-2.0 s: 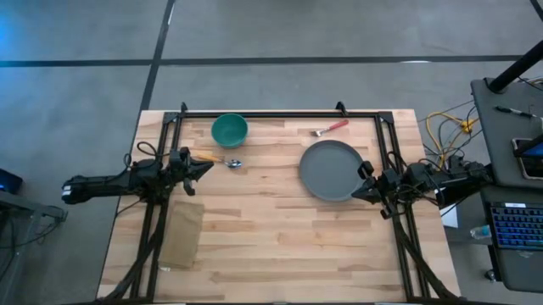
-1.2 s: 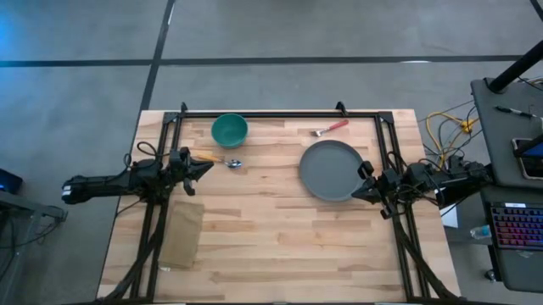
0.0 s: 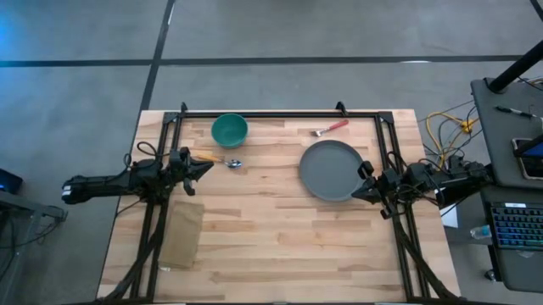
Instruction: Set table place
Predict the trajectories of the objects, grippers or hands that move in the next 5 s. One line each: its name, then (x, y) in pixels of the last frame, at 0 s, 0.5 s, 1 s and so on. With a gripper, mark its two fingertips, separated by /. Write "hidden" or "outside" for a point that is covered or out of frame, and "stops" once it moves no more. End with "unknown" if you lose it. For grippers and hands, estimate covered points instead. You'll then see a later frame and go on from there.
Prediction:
gray plate: (332, 170) (332, 170) (332, 170) (332, 170) (332, 170) (332, 170) (332, 170) (332, 170) (333, 169) (320, 180) (299, 218)
robot's left gripper: (213, 163)/(213, 163) (213, 163)/(213, 163) (213, 163)/(213, 163) (213, 163)/(213, 163) (210, 160)/(210, 160) (202, 150)/(202, 150) (203, 152)/(203, 152) (211, 155)/(211, 155) stops
robot's right gripper: (352, 195)/(352, 195) (352, 195)/(352, 195) (347, 162)/(347, 162) (356, 140)/(356, 140) (350, 145)/(350, 145) (353, 143)/(353, 143) (365, 151)/(365, 150) (347, 149)/(352, 144) (346, 147)/(351, 142) (337, 154)/(337, 154) (317, 198)/(317, 198)

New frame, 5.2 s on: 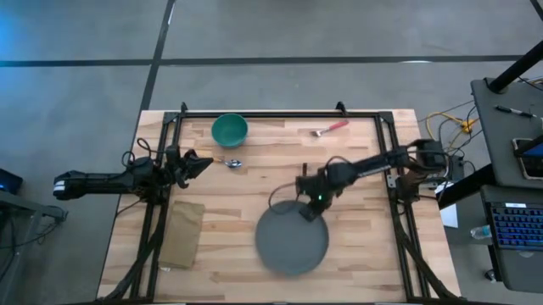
green bowl: (229, 130) (229, 130) (229, 130) (229, 130) (229, 130) (229, 130) (237, 140) (245, 150) (253, 160) (265, 192) (276, 224)
robot's left gripper: (214, 160)/(214, 160) (214, 160)/(214, 160) (211, 158)/(211, 158) (216, 151)/(216, 151) (216, 128)/(220, 131) (209, 116)/(215, 119) (213, 120)/(219, 123) (224, 127)/(224, 127) (244, 147)/(244, 147) (263, 194)/(263, 194) (271, 230)/(271, 230)
robot's right gripper: (314, 215)/(314, 215) (315, 227)/(315, 227) (315, 233)/(321, 230) (315, 208)/(323, 204) (315, 180)/(322, 176) (325, 171)/(332, 165) (328, 170)/(335, 165) (328, 171)/(335, 167) (329, 169)/(336, 165) (340, 184)/(347, 180) (342, 191)/(349, 187)

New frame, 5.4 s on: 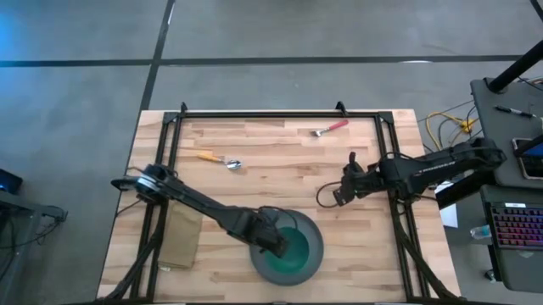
robot's left gripper: (274, 239)/(274, 239) (274, 234)/(274, 234) (273, 233)/(276, 236) (273, 238)/(278, 241) (265, 230)/(269, 234) (231, 198)/(233, 204) (237, 161)/(239, 166) (237, 147)/(239, 153) (236, 145)/(238, 150) (239, 143)/(241, 148) (242, 141)/(244, 146)
robot's right gripper: (340, 195)/(347, 191) (337, 195)/(344, 192) (338, 195)/(344, 191) (338, 196)/(345, 192) (335, 195)/(341, 191) (338, 192)/(344, 186) (339, 168)/(344, 163) (331, 146)/(335, 140) (330, 142)/(330, 136) (331, 130)/(331, 123) (333, 133)/(333, 124)

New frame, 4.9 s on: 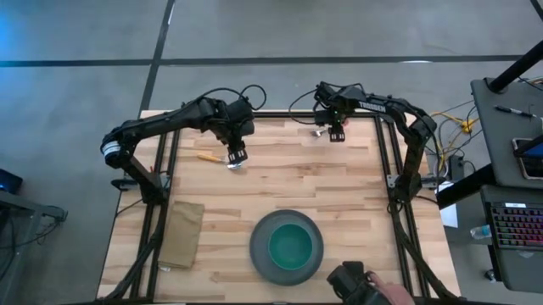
fork with red handle: (330, 128) (330, 128) (330, 128) (330, 128) (329, 128) (328, 129) (333, 134) (335, 146) (333, 152) (333, 156) (335, 163)
robot's right gripper: (332, 131)/(331, 123) (331, 132)/(331, 124) (331, 133)/(331, 127) (331, 131)/(331, 131) (331, 132)/(331, 128) (327, 134)/(327, 129) (328, 133)/(328, 131) (332, 145)/(332, 145) (341, 159)/(342, 158) (326, 155)/(333, 149) (328, 152)/(331, 149)

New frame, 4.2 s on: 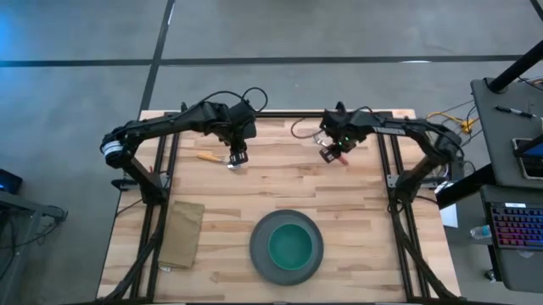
fork with red handle: (333, 152) (334, 159) (335, 166) (337, 182) (340, 223) (337, 231) (333, 240) (330, 247) stops
robot's left gripper: (246, 142)/(247, 147) (245, 143)/(246, 148) (245, 143)/(246, 148) (245, 142)/(247, 147) (247, 136)/(248, 141) (247, 135)/(248, 140) (247, 135)/(248, 141) (247, 135)/(248, 141) (237, 149)/(236, 155) (231, 156)/(230, 160) (224, 160)/(223, 164)
robot's right gripper: (335, 155)/(340, 151) (326, 151)/(332, 145) (329, 154)/(330, 153) (337, 179)/(338, 179) (341, 222)/(342, 222) (331, 242)/(333, 242) (328, 245)/(333, 246) (332, 230)/(340, 231) (337, 184)/(345, 186) (342, 180)/(354, 180) (344, 180)/(356, 180)

